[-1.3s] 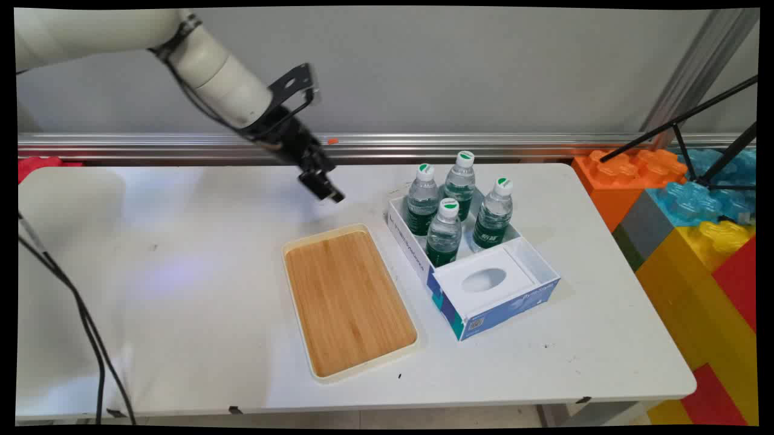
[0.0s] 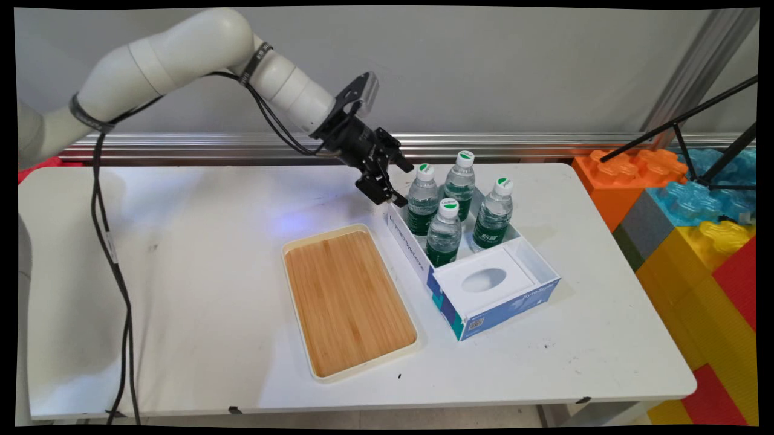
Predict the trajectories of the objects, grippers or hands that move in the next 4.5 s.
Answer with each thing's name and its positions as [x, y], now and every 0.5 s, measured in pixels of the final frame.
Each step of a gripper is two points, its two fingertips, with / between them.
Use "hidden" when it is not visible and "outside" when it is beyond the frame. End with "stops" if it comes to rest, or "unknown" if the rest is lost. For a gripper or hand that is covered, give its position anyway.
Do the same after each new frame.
water bottle with green label: [422, 203] [422, 203] [423, 197] [425, 190] [427, 182] [397, 180] [366, 177] [350, 214] [357, 264] [371, 285]
robot gripper: [403, 203]/[410, 168] [418, 209]/[422, 175] [426, 203]/[428, 173] [432, 194]/[431, 168] [438, 185]/[435, 163] [408, 182]/[407, 160] [378, 180]/[378, 157] [360, 218]/[362, 192] [365, 271]/[369, 243] [380, 295]/[385, 264]

